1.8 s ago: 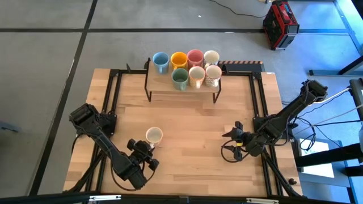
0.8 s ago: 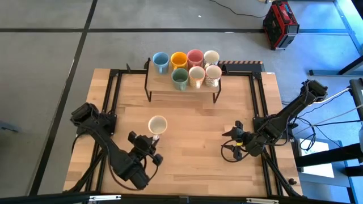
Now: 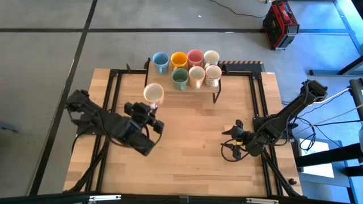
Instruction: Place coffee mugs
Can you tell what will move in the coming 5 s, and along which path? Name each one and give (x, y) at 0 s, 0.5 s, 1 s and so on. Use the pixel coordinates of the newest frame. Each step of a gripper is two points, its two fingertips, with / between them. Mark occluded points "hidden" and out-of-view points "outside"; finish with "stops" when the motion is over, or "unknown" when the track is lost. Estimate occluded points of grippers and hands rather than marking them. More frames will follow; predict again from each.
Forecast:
pale pink mug: (154, 95) (150, 85) (154, 83) (158, 82) (159, 81) stops
robot's left gripper: (154, 106)/(157, 107) (148, 93)/(150, 94) (153, 92)/(155, 93) (158, 90)/(160, 91) (159, 89)/(161, 90) (160, 88)/(162, 89) (159, 86)/(163, 89) (159, 87)/(164, 90) (158, 86)/(164, 90) (158, 83)/(163, 87) (159, 86)/(163, 91)
robot's right gripper: (221, 144)/(222, 135) (220, 140)/(222, 131) stops

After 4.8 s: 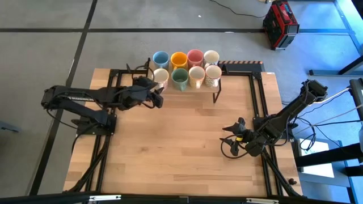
robot's left gripper: (158, 83)/(164, 87) (160, 99)/(162, 105) (153, 111)/(153, 113) (144, 113)/(144, 113) (142, 112)/(142, 113) (138, 114)/(138, 114) (139, 114)/(139, 114) (141, 117)/(141, 117) stops
robot's right gripper: (220, 139)/(222, 130) (218, 143)/(220, 134) (216, 131)/(218, 124) (217, 115)/(217, 114) (221, 110)/(221, 109) (225, 111)/(225, 111) (228, 113)/(228, 112) (228, 109)/(228, 108) (227, 110)/(227, 109) stops

